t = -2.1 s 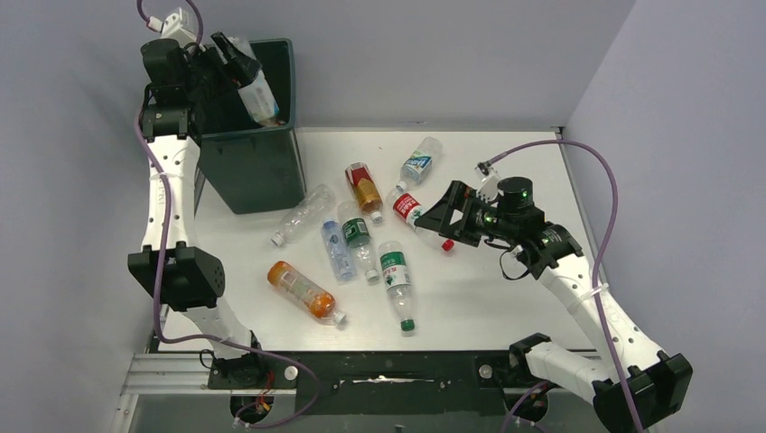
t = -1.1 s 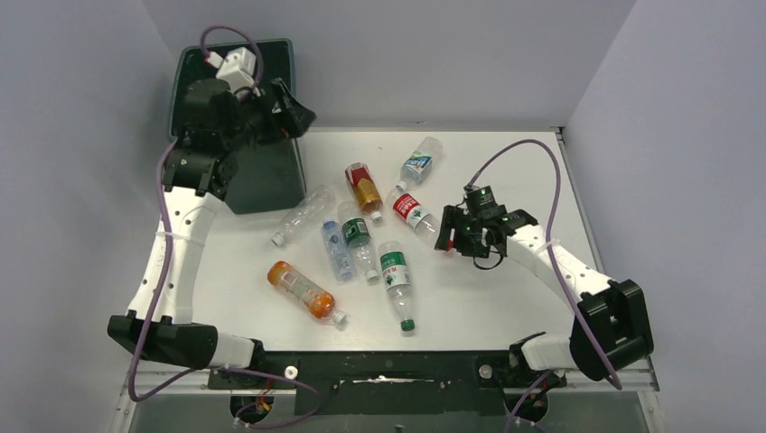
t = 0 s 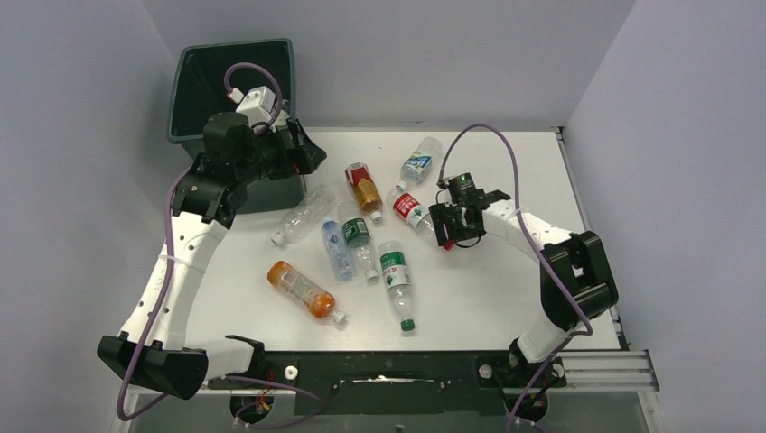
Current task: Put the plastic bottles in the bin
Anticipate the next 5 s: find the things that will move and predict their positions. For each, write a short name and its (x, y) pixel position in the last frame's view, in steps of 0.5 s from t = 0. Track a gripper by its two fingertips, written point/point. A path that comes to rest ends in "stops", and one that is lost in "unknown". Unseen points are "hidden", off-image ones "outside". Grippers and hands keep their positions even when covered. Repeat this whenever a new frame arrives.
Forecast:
clear bottle with red label and red cap: (416, 216) (416, 214) (409, 217) (395, 217) (389, 197) (374, 197) (363, 196) (354, 193) (344, 195) (340, 196) (339, 191)
robot's left gripper: (293, 157)/(324, 153) (295, 158)/(326, 155) (310, 174)/(340, 172) (316, 182)/(344, 179) (336, 201)/(359, 192) (345, 206)/(367, 196) (346, 208)/(369, 198) (343, 210)/(368, 201) (338, 213)/(366, 205) stops
robot's right gripper: (441, 243)/(463, 238) (442, 246)/(453, 242) (435, 252)/(446, 248) (424, 259)/(437, 254) (416, 244)/(429, 242) (395, 247)/(408, 244) (384, 249)/(397, 245) (377, 246)/(391, 242) (370, 252)/(383, 248) (369, 252)/(383, 247) (359, 257)/(395, 246)

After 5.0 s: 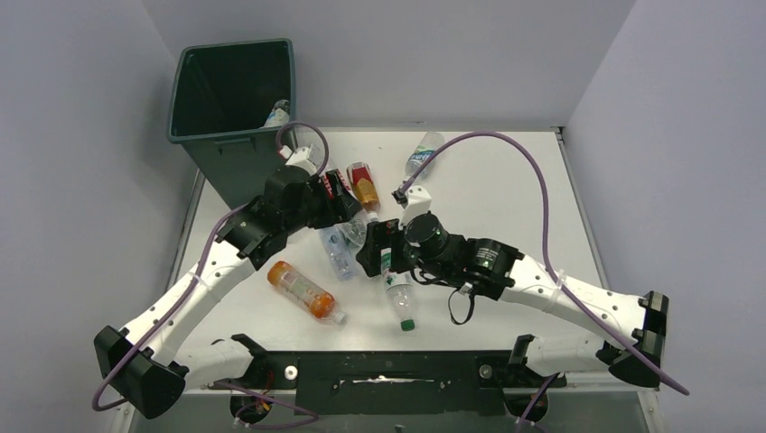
clear bottle with red label and red cap: (339, 193) (341, 174) (320, 137) (267, 101) (237, 85) (242, 101) (248, 117) (252, 130) hidden hidden hidden
robot's left gripper: (339, 209)/(360, 205) (337, 184)/(359, 181) (312, 143)/(335, 139) (270, 105)/(292, 98) (212, 76)/(232, 63) (204, 79)/(224, 64) (203, 95)/(229, 78) (204, 94)/(233, 77) (267, 117)/(299, 109) (281, 165)/(312, 159) (286, 177)/(317, 175)
robot's right gripper: (358, 256)/(394, 245) (372, 267)/(408, 258) (372, 271)/(407, 262) (367, 277)/(402, 268) (360, 288)/(396, 277) (358, 292)/(394, 281) (356, 294)/(392, 283) (366, 269)/(402, 265) (404, 195)/(437, 207) (394, 183)/(419, 196) (400, 179)/(416, 189)

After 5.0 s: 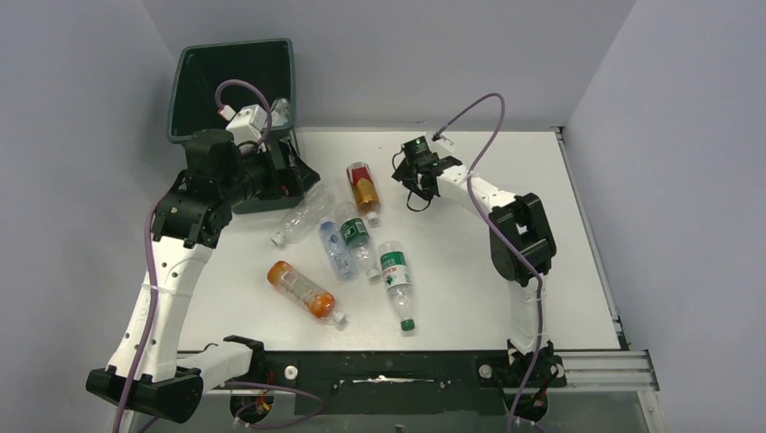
clear bottle with blue-green label and white cap: (423, 159) (423, 159) (423, 159) (423, 159) (425, 164) (415, 186) (427, 214) (424, 213) (403, 209) (377, 212) (370, 212)
robot's left gripper: (286, 178)/(318, 175) (289, 179)/(320, 177) (289, 179)/(321, 178) (289, 180)/(321, 179) (288, 183)/(320, 182) (292, 206)/(322, 204) (322, 225)/(351, 223) (336, 228)/(363, 223) (345, 220)/(370, 214) (353, 211)/(376, 202) (345, 214)/(371, 205)
robot's right gripper: (400, 179)/(416, 190) (404, 177)/(421, 189) (404, 177)/(419, 188) (405, 183)/(415, 190) (412, 190)/(421, 195) (408, 226)/(419, 229) (419, 259)/(430, 261) (416, 260)/(427, 262) (399, 255)/(410, 255) (381, 261)/(391, 258) (378, 259)/(388, 255)

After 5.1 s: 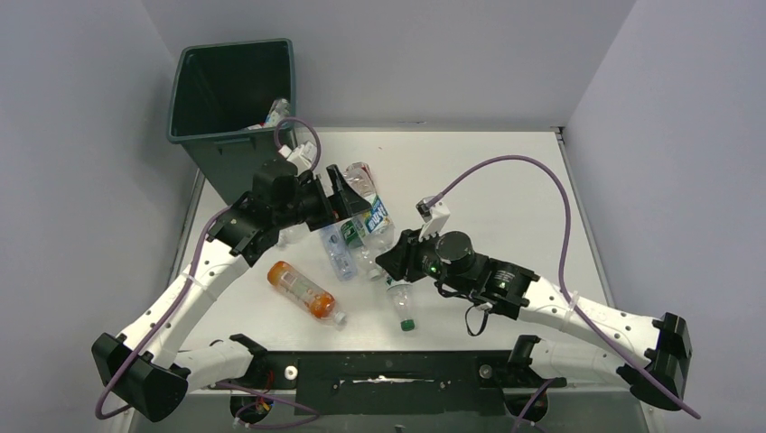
clear bottle with blue-green label and white cap: (370, 212) (356, 219) (351, 217) (349, 212) (330, 177) (306, 142) (277, 96) (239, 70) (226, 81) (212, 123) (212, 123)
robot's left gripper: (344, 214)/(370, 205) (343, 208)/(368, 198) (347, 205)/(364, 198) (346, 199)/(364, 193) (320, 159)/(339, 152) (296, 128)/(316, 121) (263, 79)/(283, 69) (217, 57)/(233, 42) (209, 72)/(228, 54) (203, 92)/(230, 74) (227, 79)/(260, 65)
robot's right gripper: (379, 258)/(388, 254) (364, 264)/(373, 260) (359, 267)/(368, 262) (347, 274)/(375, 260) (346, 291)/(374, 275) (348, 303)/(376, 287) (348, 306)/(376, 292) (349, 309)/(378, 295) (350, 314)/(379, 301) (347, 320)/(376, 306) (349, 309)/(381, 299)

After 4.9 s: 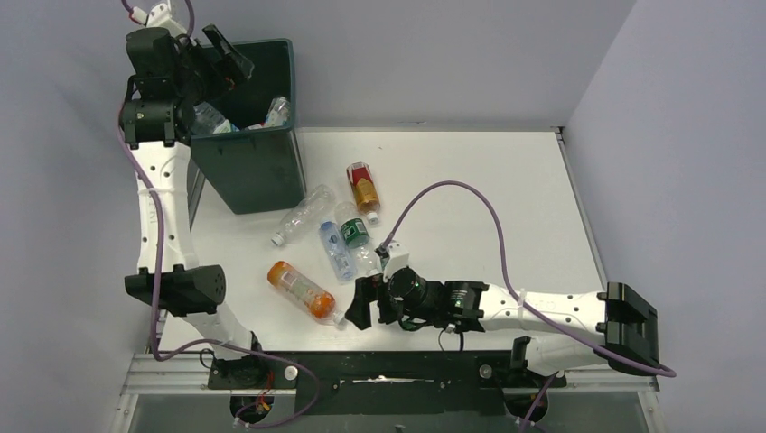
clear bottle with green label and green cap: (397, 283) (397, 283) (397, 283) (400, 279) (407, 270) (413, 262) (412, 247) (411, 234) (410, 226) (406, 221) (390, 222)
robot's left gripper: (219, 79)/(251, 64) (276, 123)/(309, 115) (307, 159)/(339, 155) (313, 160)/(346, 157) (320, 163)/(354, 161) (327, 166)/(360, 164) (342, 177)/(373, 174) (361, 197)/(391, 196) (373, 208)/(402, 207) (381, 214)/(410, 213) (382, 216)/(411, 215)
robot's right gripper: (347, 314)/(378, 302) (376, 282)/(410, 281) (385, 318)/(418, 314) (396, 325)/(419, 322) (400, 323)/(413, 321) (410, 310)/(423, 309) (409, 299)/(421, 298) (406, 286)/(419, 285) (405, 278)/(418, 277) (401, 273)/(413, 272) (388, 275)/(401, 272)

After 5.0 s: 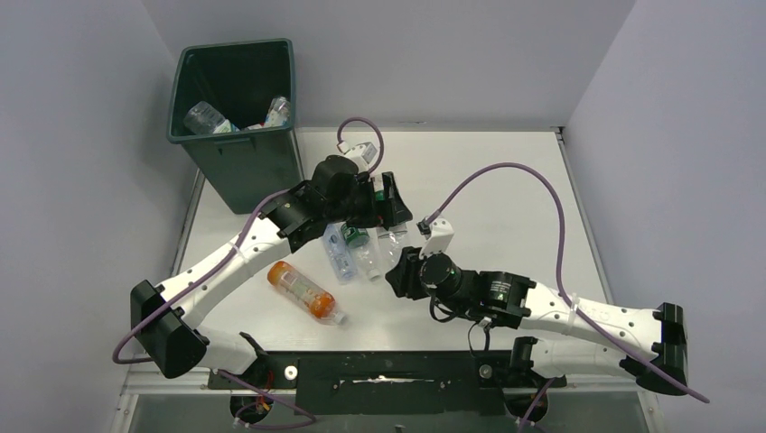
clear bottle with green label and green cap: (390, 222) (387, 222) (387, 222) (385, 224) (385, 224) (383, 223) (366, 198) (324, 141) (270, 93) (224, 62) (236, 94)
robot's left gripper: (381, 217)/(411, 215) (384, 217)/(409, 216) (389, 216)/(408, 215) (389, 218)/(408, 217) (389, 218)/(408, 218) (389, 218)/(407, 217) (361, 193)/(380, 191) (327, 128)/(347, 124) (263, 78)/(281, 70) (210, 47)/(223, 35) (212, 83)/(234, 65)
robot's right gripper: (389, 275)/(401, 272) (384, 274)/(396, 271) (384, 273)/(396, 270) (374, 275)/(404, 267) (376, 276)/(408, 268) (381, 276)/(415, 269) (393, 274)/(425, 269) (390, 284)/(422, 279) (385, 291)/(418, 287) (379, 301)/(412, 296) (372, 303)/(406, 298)

